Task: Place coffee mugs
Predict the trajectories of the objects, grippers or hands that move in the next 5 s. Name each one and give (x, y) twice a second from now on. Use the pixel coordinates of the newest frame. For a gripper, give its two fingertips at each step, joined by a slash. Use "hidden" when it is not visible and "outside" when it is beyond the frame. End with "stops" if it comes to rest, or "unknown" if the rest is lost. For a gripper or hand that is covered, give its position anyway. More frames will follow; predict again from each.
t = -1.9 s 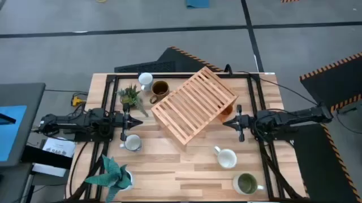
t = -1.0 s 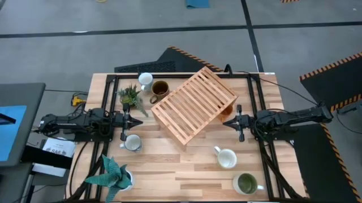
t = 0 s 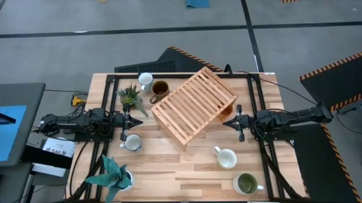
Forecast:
orange mug: (225, 111) (225, 111) (225, 111) (225, 111) (225, 111) (225, 111) (225, 111) (225, 111) (225, 111) (226, 115) (224, 125)
robot's right gripper: (223, 124)/(223, 123) (223, 124)/(223, 123) (223, 124)/(223, 123) (229, 115)/(229, 114) (227, 115)/(228, 110) (227, 120)/(231, 115) (224, 121)/(230, 118) (220, 121)/(225, 119) (220, 120)/(224, 118) (227, 123)/(228, 122) (229, 134)/(230, 132)

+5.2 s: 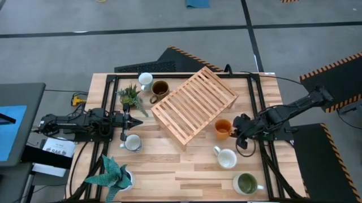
orange mug: (223, 129) (219, 123) (215, 113) (211, 93) (208, 73) (207, 70) stops
robot's right gripper: (231, 136)/(231, 134) (233, 142)/(232, 140) (220, 112)/(220, 109) (215, 75)/(217, 73) (210, 78)/(211, 76) (210, 80)/(212, 77) (213, 79)/(216, 75) (220, 90)/(223, 86) (226, 107)/(228, 103) (229, 118)/(231, 112) (234, 113)/(236, 108)

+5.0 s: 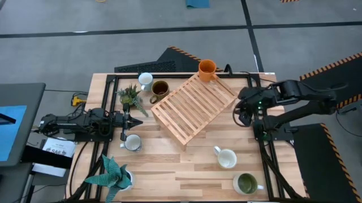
pale green mug with white interior: (226, 158) (226, 158) (226, 158) (226, 158) (226, 158) (226, 158) (226, 158) (224, 147) (217, 120) (215, 102) (221, 98)
robot's left gripper: (143, 123)/(143, 123) (143, 123)/(143, 123) (143, 123)/(143, 123) (143, 122)/(143, 122) (143, 119)/(143, 119) (143, 119)/(143, 119) (143, 119)/(143, 119) (143, 117)/(143, 117) stops
robot's right gripper: (234, 113)/(236, 108) (231, 115)/(234, 110) (234, 123)/(236, 117) (238, 144)/(239, 138) (230, 147)/(233, 143) (232, 153)/(235, 148) (231, 156)/(234, 151) (231, 157)/(232, 156) (226, 140)/(227, 139) (223, 92)/(224, 91) (225, 86)/(226, 85)

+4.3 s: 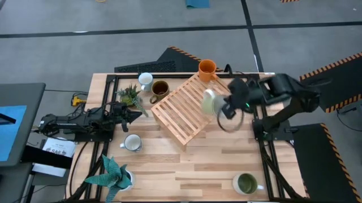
pale green mug with white interior: (213, 103) (219, 99) (224, 95) (229, 91) (227, 91) (225, 90) stops
robot's right gripper: (225, 100)/(226, 99) (223, 85)/(224, 85) (228, 89)/(229, 88) (235, 88)/(236, 87) (231, 87)/(232, 86) (230, 88)/(232, 87) (231, 86)/(233, 85) (229, 87)/(231, 86) (229, 86)/(235, 83) (229, 79)/(236, 76) (234, 103)/(238, 97)

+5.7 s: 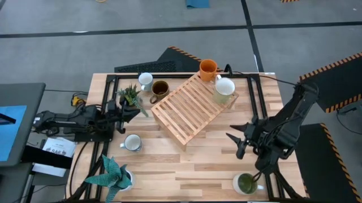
light blue patterned mug: (146, 81) (146, 81) (146, 81) (146, 81) (146, 81) hidden (181, 86) (192, 84) (196, 84) (197, 85) (201, 86)
robot's left gripper: (140, 110)/(140, 110) (143, 86)/(146, 90) (148, 80)/(151, 84) (147, 81)/(150, 85) (147, 83)/(147, 83) (156, 70)/(156, 70) (183, 92)/(183, 92) (195, 91)/(195, 91) (194, 93)/(194, 93) (195, 90)/(194, 94) (196, 84)/(195, 90)
robot's right gripper: (226, 133)/(230, 126) (220, 129)/(225, 123) (215, 128)/(220, 122) stops

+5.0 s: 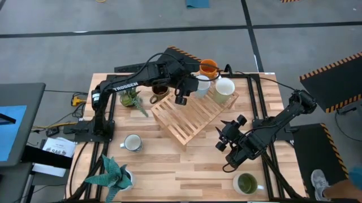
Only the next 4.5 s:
robot's left gripper: (196, 84)/(195, 90) (188, 80)/(188, 86) (178, 88)/(178, 94) (159, 97)/(160, 103) (160, 111)/(160, 117) (164, 116)/(164, 122) stops
robot's right gripper: (216, 126)/(220, 120) (216, 126)/(220, 120) (216, 127)/(221, 120) (215, 130)/(220, 123) (232, 166)/(235, 159) (243, 182)/(246, 175) (245, 181)/(247, 174) (241, 175)/(243, 169) (244, 176)/(245, 170) (242, 173)/(243, 167)

